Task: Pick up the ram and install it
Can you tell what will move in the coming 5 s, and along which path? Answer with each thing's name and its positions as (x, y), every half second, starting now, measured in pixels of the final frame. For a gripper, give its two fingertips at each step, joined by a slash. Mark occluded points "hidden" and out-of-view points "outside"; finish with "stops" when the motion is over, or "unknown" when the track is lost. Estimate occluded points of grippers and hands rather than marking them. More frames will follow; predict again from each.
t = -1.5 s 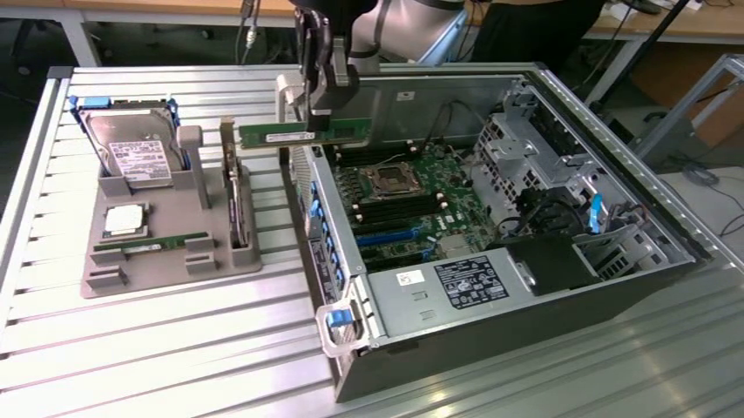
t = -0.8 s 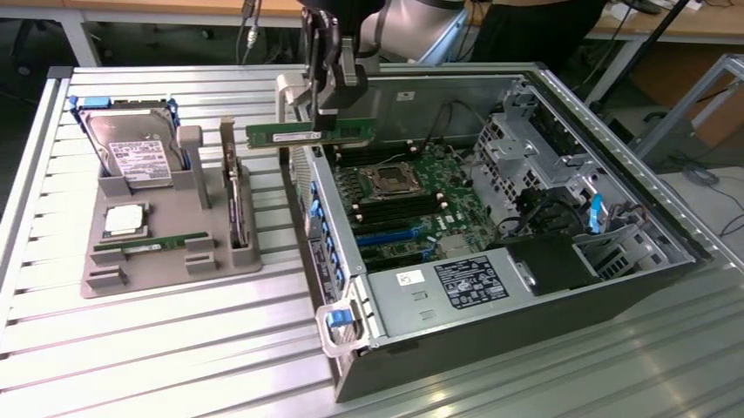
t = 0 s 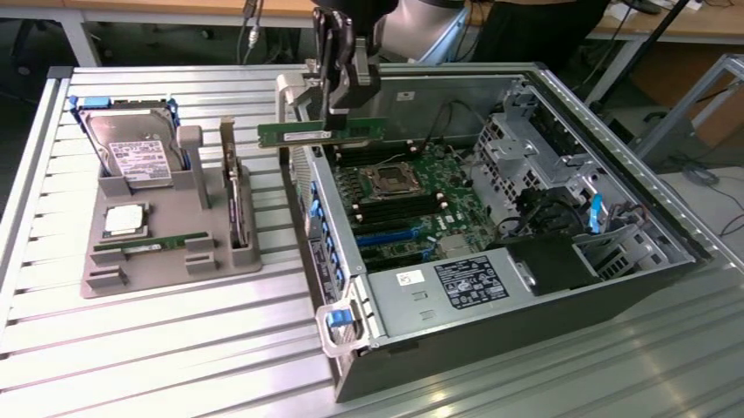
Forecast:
green RAM stick: (322, 132) (327, 132) (333, 131) (338, 131) (344, 131) (350, 130) (356, 130) (363, 129) (369, 129) (374, 129) (380, 128)
black robot gripper: (335, 129)/(335, 123) (340, 128)/(340, 123) (346, 128)/(346, 122) (351, 128)/(351, 122) (357, 128)/(357, 122) (363, 128)/(363, 122) (369, 128)/(369, 122) (376, 127)/(376, 121) (381, 126)/(381, 120) (387, 126)/(387, 120) (393, 125)/(393, 120)

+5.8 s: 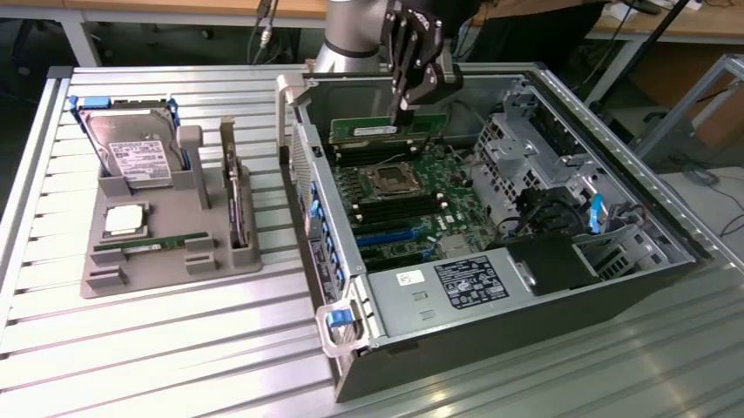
green RAM stick: (388, 128) (393, 128) (398, 128) (403, 127) (408, 127) (413, 127) (417, 127) (424, 126) (430, 125) (435, 125) (439, 125)
black robot gripper: (401, 125)/(401, 120) (406, 125)/(406, 119) (411, 124)/(411, 118) (416, 124)/(416, 118) (421, 124)/(421, 118) (425, 123)/(425, 118) (430, 123)/(430, 117) (436, 123)/(436, 117) (442, 123)/(442, 117) (447, 123)/(447, 117) (451, 122)/(451, 117)

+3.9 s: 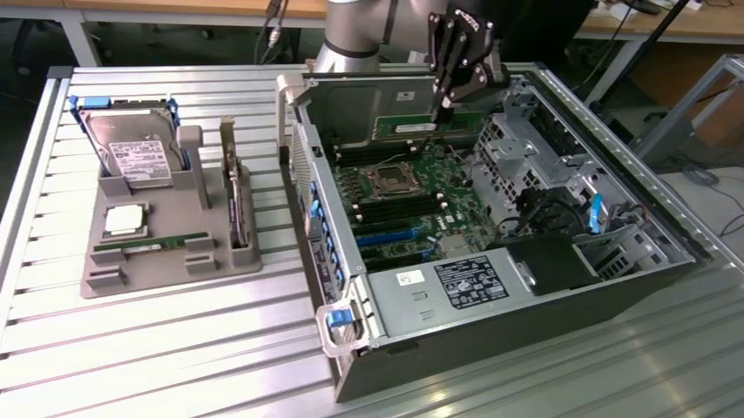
green RAM stick: (429, 125) (434, 125) (438, 125) (443, 125) (448, 124) (451, 124) (454, 124) (457, 125) stops
black robot gripper: (441, 123)/(441, 117) (446, 123)/(446, 117) (450, 122)/(450, 117) (455, 122)/(455, 116) (460, 122)/(460, 116) (464, 121)/(464, 116) (467, 121)/(467, 115) (470, 121)/(470, 115) (471, 122)/(471, 116) stops

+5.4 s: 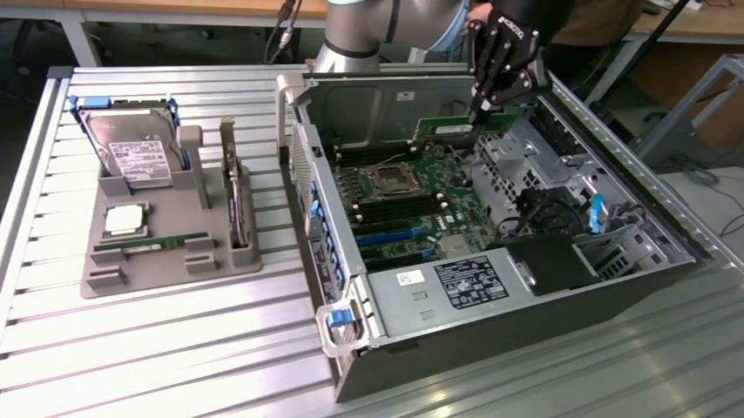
green RAM stick: (464, 127) (463, 129) (462, 132) (460, 135) (459, 138) (458, 141) (458, 143) (457, 145) stops
black robot gripper: (477, 124)/(477, 118) (475, 127)/(475, 121) (474, 130)/(474, 124) (472, 133)/(472, 127) (471, 136)/(471, 130) (470, 138)/(470, 133) (469, 141)/(469, 135) (468, 143)/(468, 137) stops

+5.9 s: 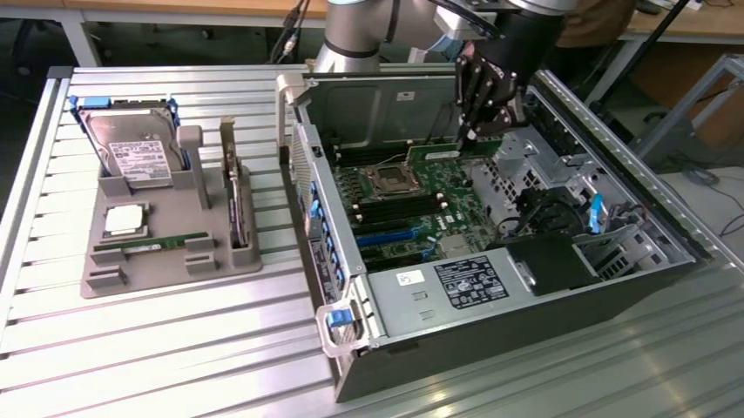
green RAM stick: (453, 152) (453, 154) (452, 156) (451, 158) (450, 159) (450, 160) (450, 161) (449, 163) stops
black robot gripper: (465, 151)/(465, 145) (464, 152)/(464, 147) (462, 154)/(462, 148) (462, 156)/(462, 150) (462, 157)/(462, 151) (461, 158)/(461, 153) (460, 160)/(460, 154) (459, 161)/(459, 155) stops

